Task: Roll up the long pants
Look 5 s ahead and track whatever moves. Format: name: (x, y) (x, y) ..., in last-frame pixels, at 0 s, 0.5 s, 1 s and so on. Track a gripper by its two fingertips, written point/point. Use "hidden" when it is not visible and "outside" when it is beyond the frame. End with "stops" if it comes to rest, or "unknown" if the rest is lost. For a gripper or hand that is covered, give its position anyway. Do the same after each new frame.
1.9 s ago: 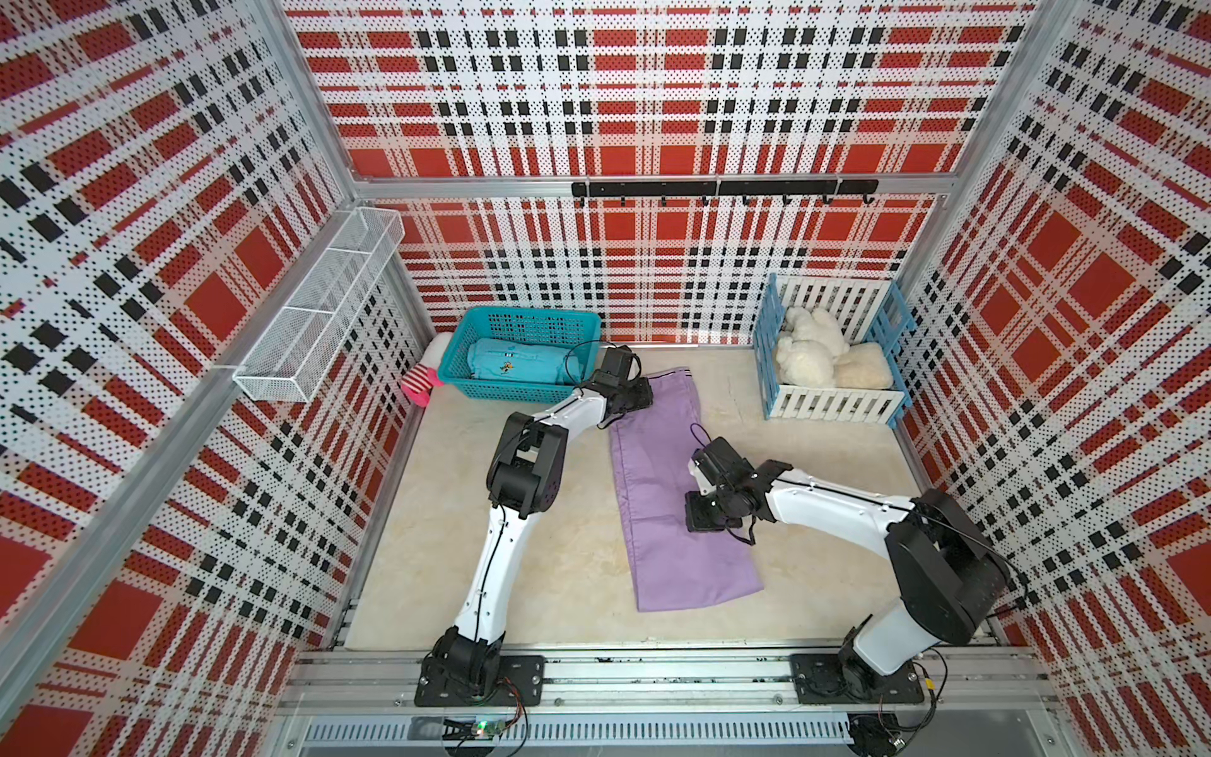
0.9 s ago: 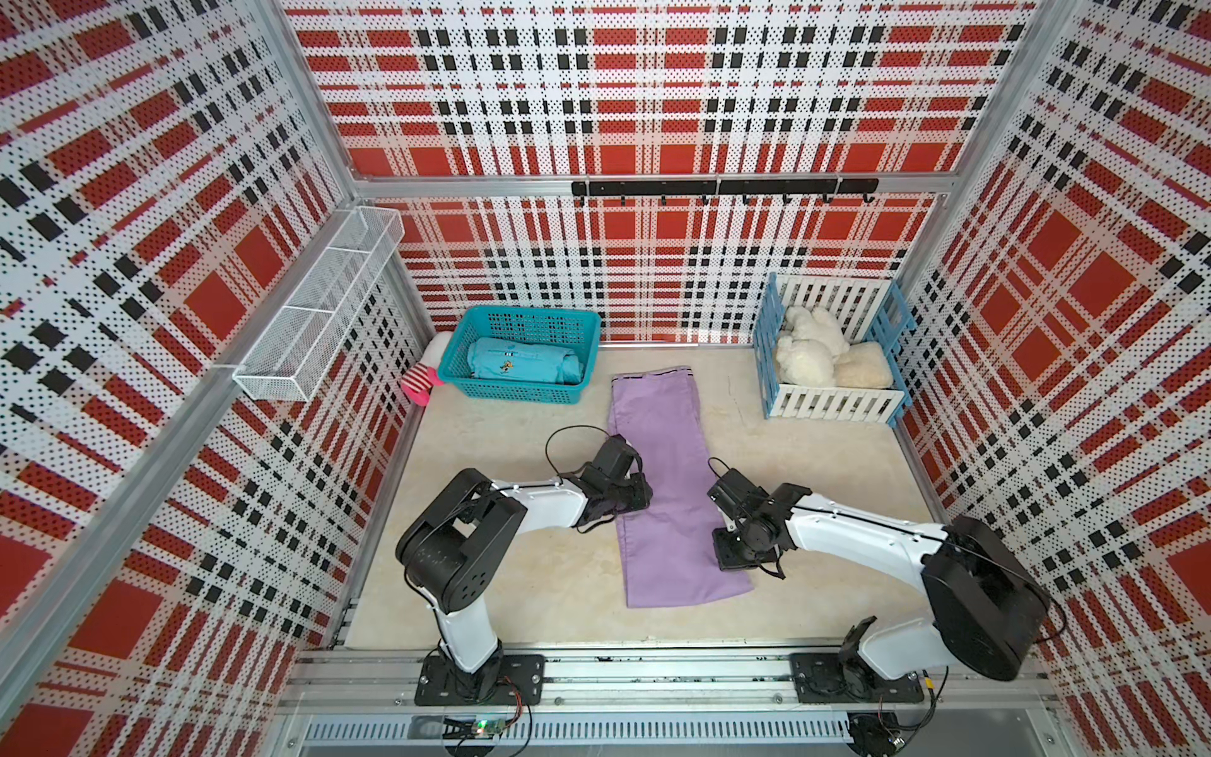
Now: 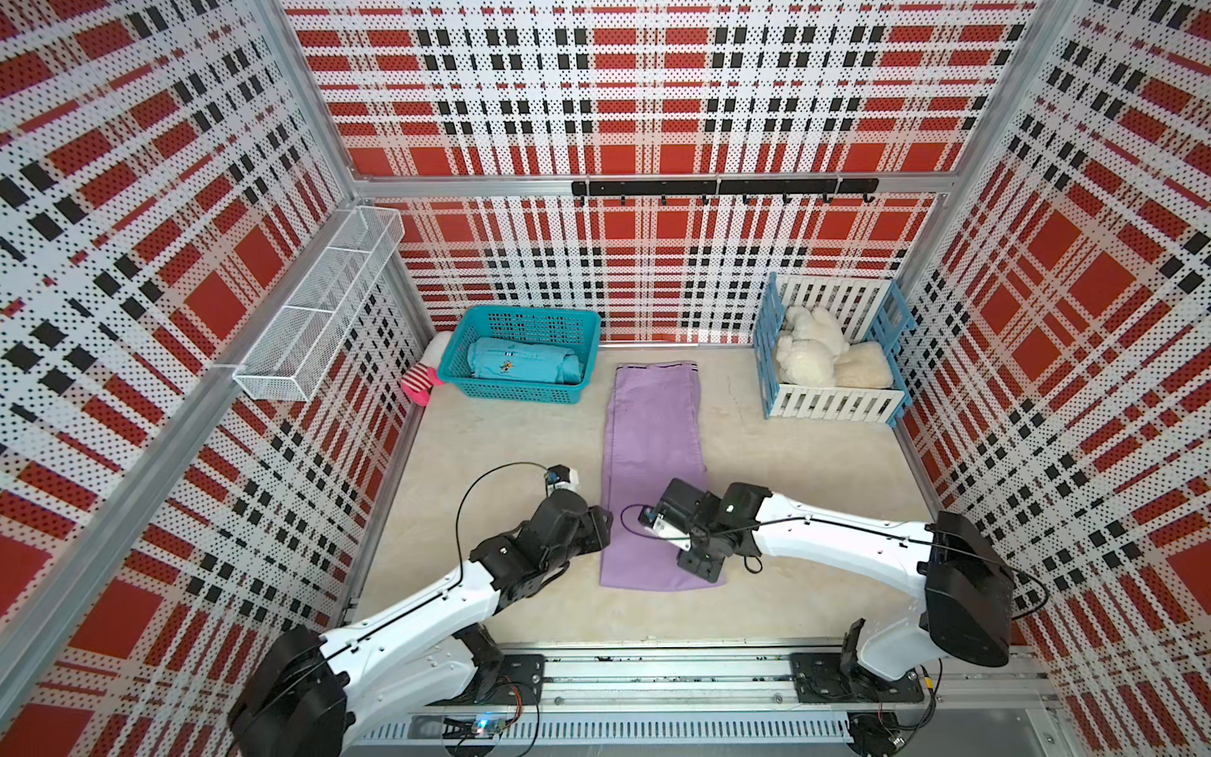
robot's left gripper: (590, 521)/(611, 515) (566, 522)/(586, 510) (544, 502)/(564, 489) (589, 542)/(608, 532) (592, 576)/(608, 563) (591, 579)/(608, 564) (602, 580)/(615, 570) (603, 570)/(604, 569) (605, 550)/(605, 549) (602, 531)/(603, 530) (594, 527)/(595, 525)
robot's right gripper: (692, 561)/(698, 544) (698, 590)/(699, 572) (696, 588)/(697, 566) (672, 547)/(695, 527) (709, 561)/(734, 563) (708, 576)/(726, 584) (700, 573)/(711, 579) (708, 560)/(725, 567) (678, 537)/(697, 525) (670, 576)/(681, 551) (662, 587)/(668, 559)

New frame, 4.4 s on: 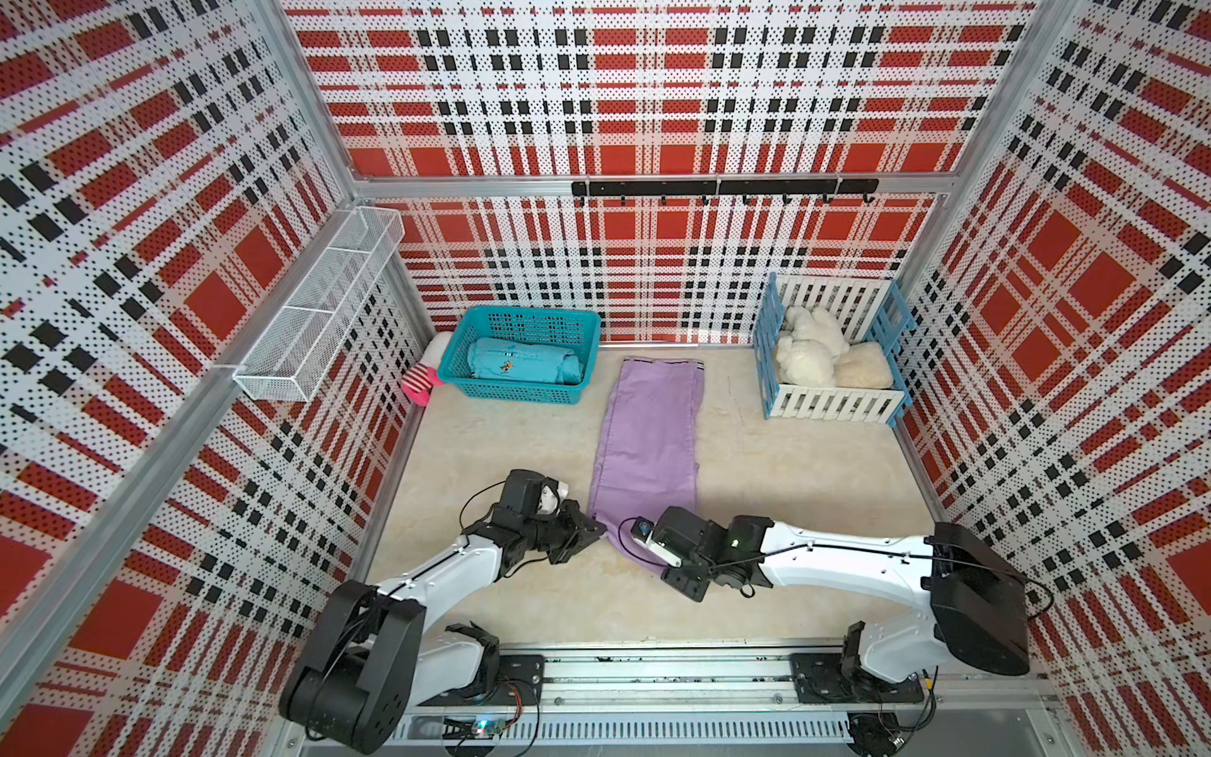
robot's left gripper: (604, 530)/(605, 529) (597, 529)/(598, 527) (592, 524)/(593, 522) (588, 520)/(589, 519) (586, 517)/(587, 516) (581, 509)/(581, 507) stops
robot's right gripper: (670, 577)/(681, 552) (663, 586)/(670, 558) (664, 583)/(668, 557) (665, 557)/(665, 555) (664, 540)/(665, 539) (660, 530)/(661, 528) (651, 526)/(657, 515) (648, 536)/(649, 536) (654, 551)/(666, 541) (634, 574)/(648, 551) (653, 549)/(653, 548)

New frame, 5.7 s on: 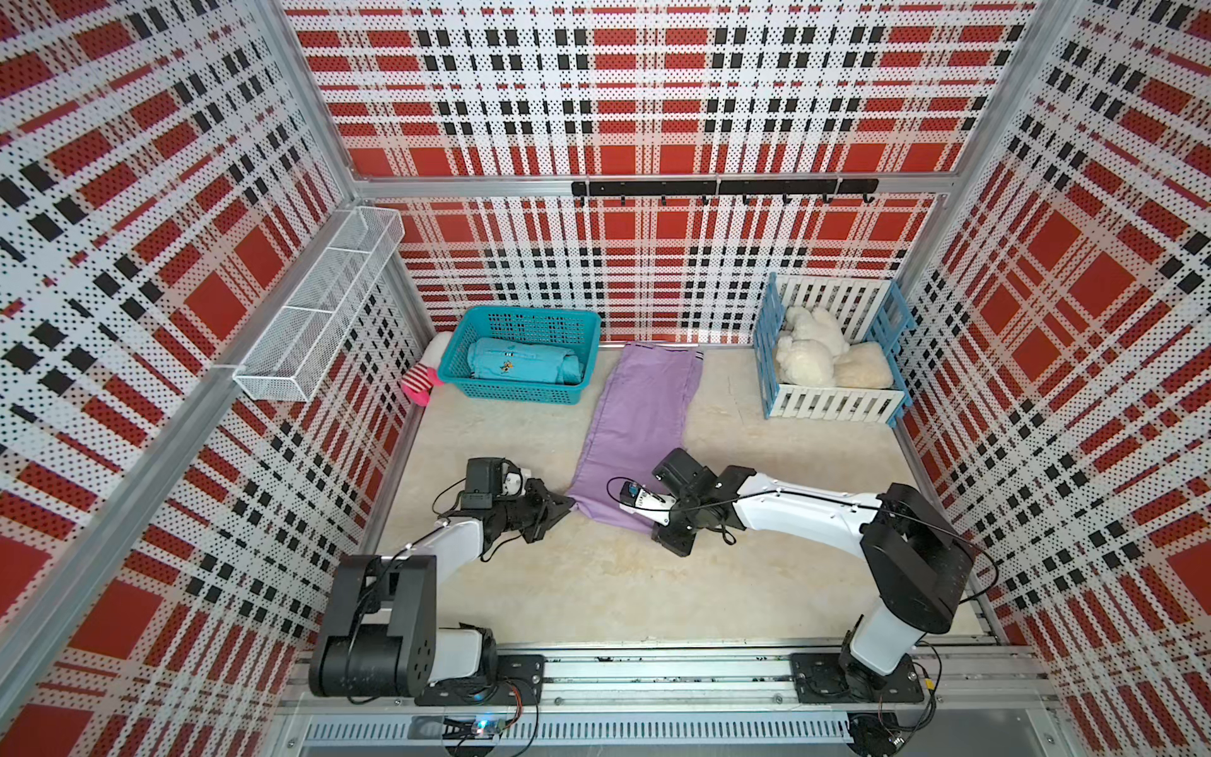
robot's left gripper: (573, 504)/(573, 502) (583, 504)/(583, 503) (573, 490)/(573, 488) (563, 481)/(563, 479) (531, 466)/(536, 457) (547, 459)/(549, 457) (573, 467)/(573, 467) (573, 467)/(574, 466) (564, 468)/(564, 467) (555, 430)/(559, 424) (612, 471)/(615, 467)
robot's right gripper: (654, 539)/(654, 537) (668, 531)/(668, 530) (652, 521)/(653, 520) (640, 513)/(640, 512) (638, 510)/(638, 509) (635, 504)/(635, 503) (636, 503)/(637, 502) (636, 501)/(636, 500) (630, 493)/(630, 492) (651, 517)/(651, 516) (664, 528)/(664, 526)

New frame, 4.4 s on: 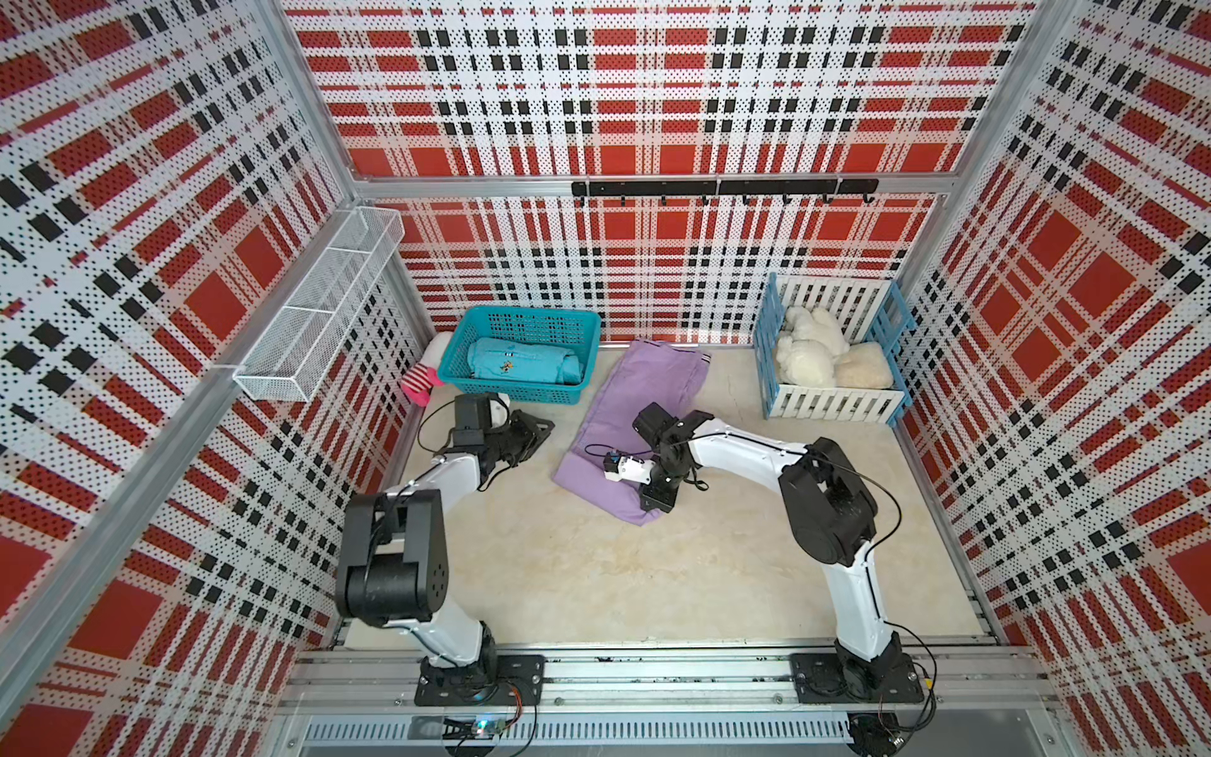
robot's left gripper: (550, 431)/(554, 424) (613, 455)/(617, 452) (634, 505)/(637, 502) (606, 486)/(614, 481) (560, 450)/(583, 457) (576, 482)/(591, 507) (598, 502)/(605, 529) (596, 509)/(600, 533) (602, 522)/(602, 524) (604, 526)/(604, 528) (602, 515)/(602, 517)
robot's right gripper: (643, 508)/(643, 507) (663, 527)/(663, 526) (676, 542)/(677, 540) (671, 538)/(671, 537) (683, 539)/(683, 538) (688, 533)/(688, 531) (688, 529)/(688, 528) (688, 527)/(689, 526) (688, 528)/(688, 527) (687, 537)/(710, 507) (675, 536)/(700, 506)

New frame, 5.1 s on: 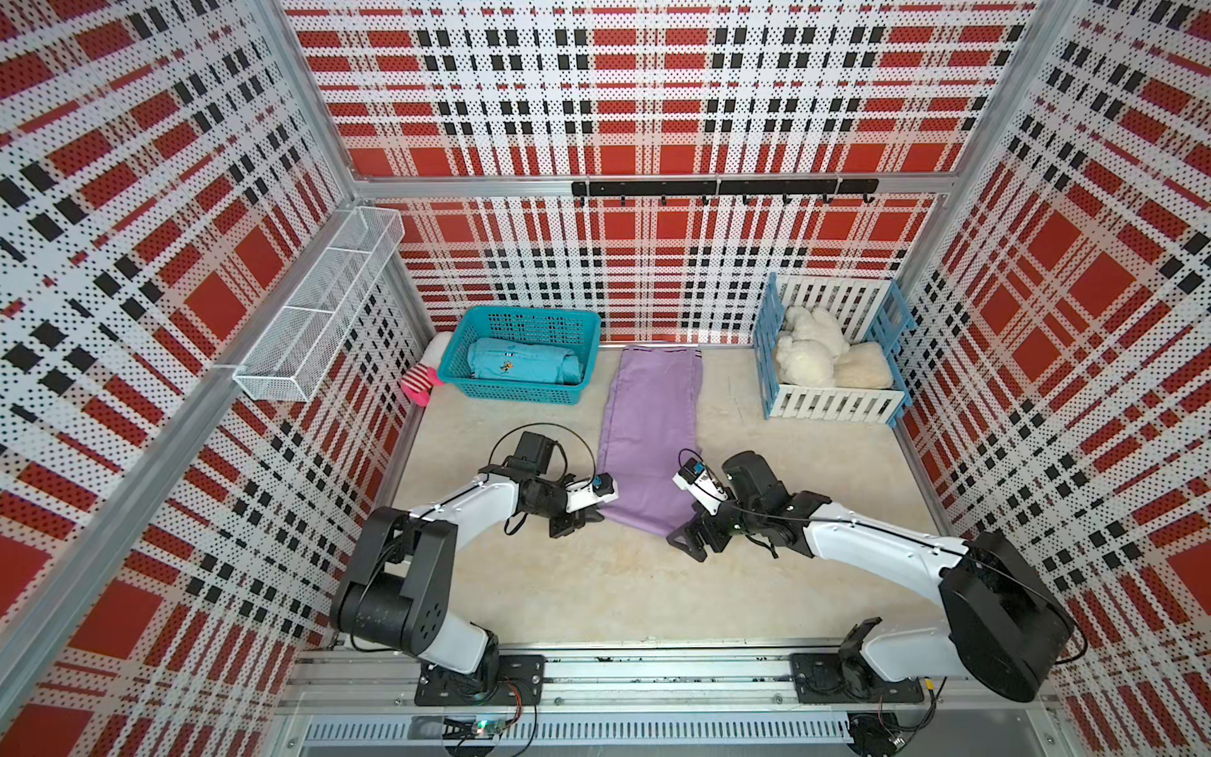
robot's left gripper: (602, 516)/(602, 518) (606, 517)/(607, 519) (596, 530)/(596, 531) (595, 540)/(595, 541) (595, 540)/(595, 541) (588, 543)/(589, 544) (559, 507)/(575, 536) (517, 432)/(565, 463) (622, 520)/(636, 570) (614, 527)/(615, 561) (629, 544)/(628, 562)
robot's right gripper: (670, 539)/(695, 508) (676, 529)/(705, 500) (677, 539)/(694, 517) (671, 560)/(683, 535) (674, 553)/(675, 552) (667, 536)/(668, 536) (663, 547)/(664, 547) stops

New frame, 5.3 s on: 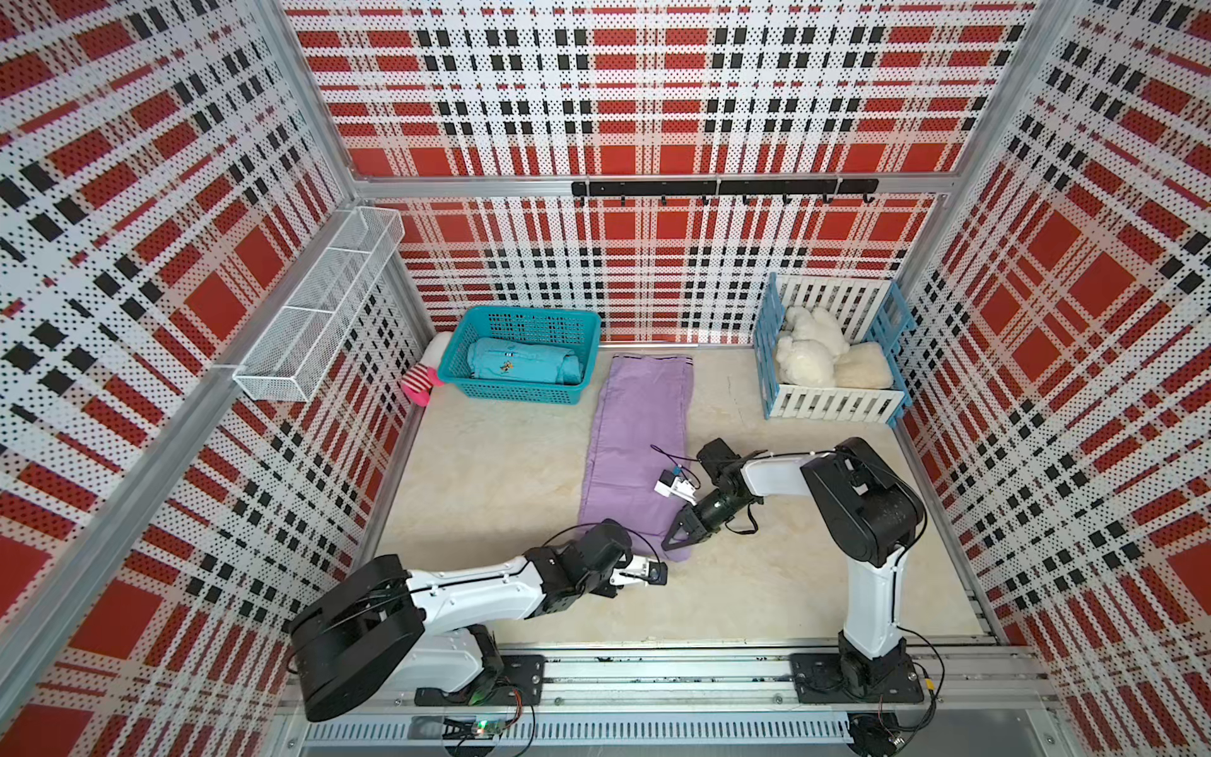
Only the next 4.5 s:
robot's left gripper: (623, 539)/(622, 562) (623, 526)/(622, 556) (622, 533)/(620, 555) (632, 523)/(631, 538) (636, 532)/(636, 533) (624, 544)/(624, 546) (625, 554)/(625, 555) stops
robot's right gripper: (665, 547)/(666, 547) (665, 547)/(666, 547) (664, 541)/(665, 541) (665, 536)/(665, 536) (671, 517)/(685, 516) (708, 482)/(736, 466) (665, 558)/(677, 527) (655, 569)/(657, 539) (648, 575)/(649, 544) (644, 560)/(644, 558)

